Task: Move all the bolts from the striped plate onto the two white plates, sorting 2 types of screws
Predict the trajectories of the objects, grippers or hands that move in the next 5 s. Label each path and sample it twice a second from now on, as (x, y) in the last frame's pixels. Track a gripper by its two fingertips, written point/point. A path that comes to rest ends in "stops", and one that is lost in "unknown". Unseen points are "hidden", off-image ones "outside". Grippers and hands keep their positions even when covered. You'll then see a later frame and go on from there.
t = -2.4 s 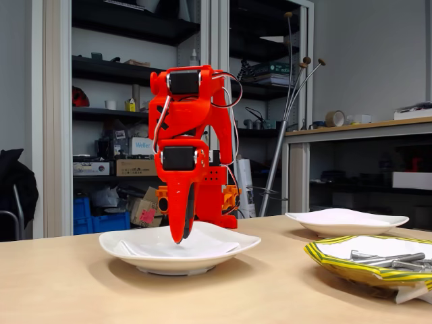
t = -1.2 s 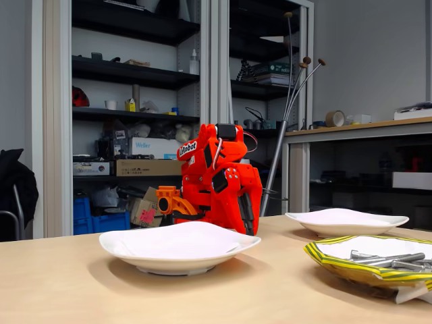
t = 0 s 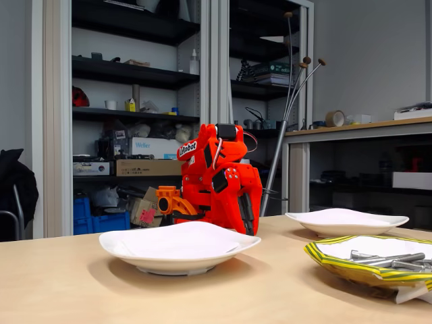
long silver bolt: (390, 261) (390, 261) (390, 261) (390, 261) (390, 261) (390, 261) (387, 262) (389, 255) (390, 248) (386, 250) (391, 259)
long silver bolt: (378, 260) (378, 260) (378, 260) (378, 260) (378, 260) (377, 260) (361, 257) (365, 249) (370, 242) (391, 260) (390, 258)
long silver bolt: (383, 261) (383, 261) (383, 261) (383, 261) (383, 261) (383, 261) (381, 260) (376, 251) (371, 243) (387, 261) (388, 261)
short silver bolt: (422, 263) (422, 263) (422, 263) (422, 263) (422, 263) (422, 263) (424, 265) (412, 249) (401, 233) (420, 261) (417, 263)
short silver bolt: (408, 266) (408, 266) (408, 266) (408, 266) (408, 266) (409, 266) (413, 268) (398, 266) (383, 265) (404, 267) (404, 267)
gripper: (250, 241)/(249, 241) (253, 241)/(252, 241) (258, 199)/(258, 199) (332, 188)/(331, 188) (402, 253)/(397, 252) (410, 268)/(406, 269) (401, 285)/(398, 286) (396, 276)/(396, 276) (403, 246)/(403, 246) outside outside

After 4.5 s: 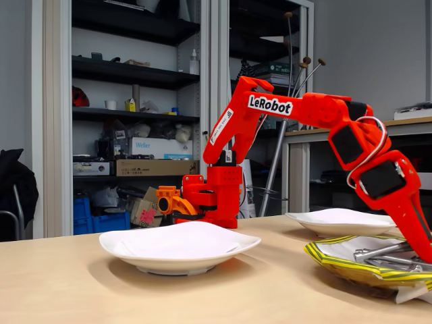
long silver bolt: (386, 250) (391, 259) (387, 259) (383, 259) (379, 259) (371, 261) (389, 254) (406, 246) (396, 254) hidden (419, 244)
long silver bolt: (391, 260) (390, 258) (387, 257) (385, 257) (379, 254) (362, 248) (374, 253) (386, 258) stops
long silver bolt: (387, 261) (388, 261) (386, 260) (383, 260) (381, 259) (360, 255) (373, 257) (385, 259) stops
long silver bolt: (387, 266) (387, 266) (387, 266) (387, 266) (387, 266) (377, 264) (383, 265) (390, 265) stops
short silver bolt: (420, 261) (417, 263) (416, 264) (415, 264) (412, 265) (391, 263) (398, 265) (405, 266) (405, 266) (408, 267) (410, 266)
short silver bolt: (404, 267) (404, 267) (404, 267) (404, 267) (404, 267) (394, 267) (401, 267) (408, 268) (409, 268) stops
gripper: outside outside (425, 270)/(425, 271) (424, 262)/(424, 262) (402, 268)/(402, 269) (371, 268)/(371, 268) (387, 253)/(387, 253) outside outside outside outside

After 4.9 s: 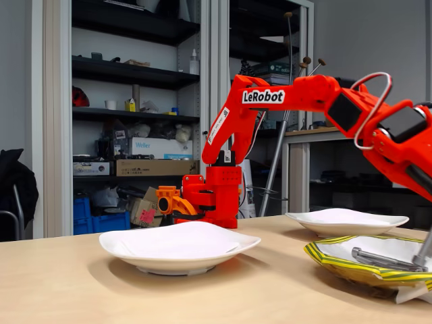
long silver bolt: (429, 242) (378, 256) (371, 257) stops
long silver bolt: (390, 265) (387, 266) (381, 265) stops
short silver bolt: (408, 267) (420, 262) (424, 263) (424, 265) (423, 264) (423, 263) (423, 262) (415, 262) stops
gripper: outside outside/(431, 259) (428, 256)/(426, 257) (418, 262)/(416, 263) outside outside (404, 212)/(404, 212) (367, 213)/(367, 213) (370, 213)/(370, 213) (391, 212)/(394, 209) (386, 255)/(394, 252)

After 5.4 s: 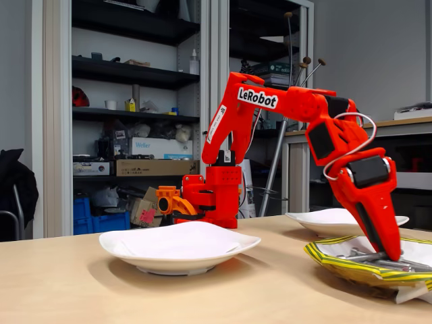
long silver bolt: (370, 257) (356, 237) (278, 223) (238, 208) (197, 219) (164, 231) (152, 236) stops
long silver bolt: (382, 262) (378, 263) (378, 263) (378, 263) (378, 263) (378, 263) (378, 263) (378, 263) (378, 263) (378, 263) (395, 260)
short silver bolt: (413, 263) (408, 263) (408, 263) (408, 263) (408, 263) (408, 263) (408, 263) (408, 263) (408, 263) (408, 263) (403, 264)
short silver bolt: (417, 269) (417, 269) (417, 269) (417, 269) (417, 269) (417, 269) (417, 269) (417, 269) (417, 269) (417, 269) (408, 269)
gripper: (389, 265)/(391, 265) (377, 235)/(377, 235) (271, 208)/(271, 208) (239, 193)/(239, 193) (190, 200)/(190, 200) (181, 225)/(171, 229) (206, 218)/(197, 222) (337, 236)/(336, 236) (366, 246)/(360, 248) (383, 263)/(378, 265) (383, 277)/(382, 278)

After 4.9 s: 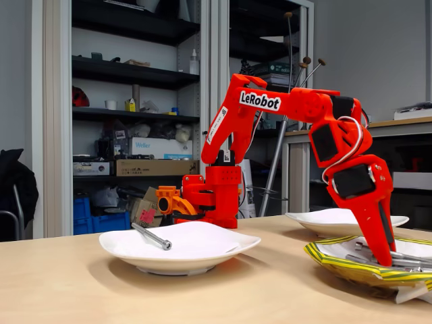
long silver bolt: (393, 254) (358, 243) (304, 209) (208, 204) (177, 238) (173, 247) stops
long silver bolt: (400, 261) (376, 256) (321, 223) (214, 214) (166, 245) (169, 252) stops
short silver bolt: (406, 264) (389, 264) (392, 265) (392, 265) (392, 265) (392, 265) (392, 265) (392, 265) (393, 265) (398, 261) (394, 260)
gripper: (384, 277)/(384, 277) (351, 256)/(351, 256) (297, 220)/(297, 220) (197, 207)/(197, 207) (186, 223)/(170, 228) (321, 220)/(314, 220) (392, 239)/(382, 241) (386, 261)/(387, 261) (381, 273)/(382, 274) (398, 267)/(398, 269) (404, 262)/(404, 262)

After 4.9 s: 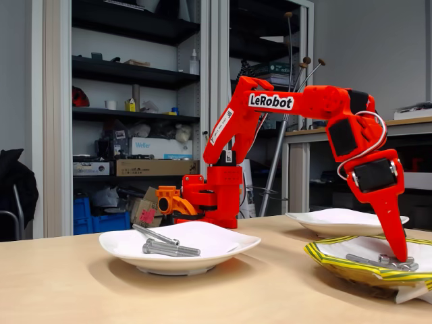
long silver bolt: (378, 265) (378, 265) (378, 265) (378, 265) (378, 265) (378, 265) (378, 265) (378, 265) (378, 265) (378, 262) (379, 253)
short silver bolt: (396, 259) (386, 261) (379, 254) (350, 218) (349, 195) (351, 201) hidden hidden hidden hidden hidden
short silver bolt: (405, 267) (404, 266) (402, 266) (393, 265) stops
gripper: (405, 262)/(405, 262) (388, 270)/(388, 271) (382, 271)/(382, 271) (352, 221)/(352, 221) (353, 200)/(353, 200) (360, 204)/(357, 205) (385, 196)/(383, 196) (411, 225)/(412, 221) (386, 243)/(380, 244) (372, 269)/(365, 270) (379, 270)/(378, 270)

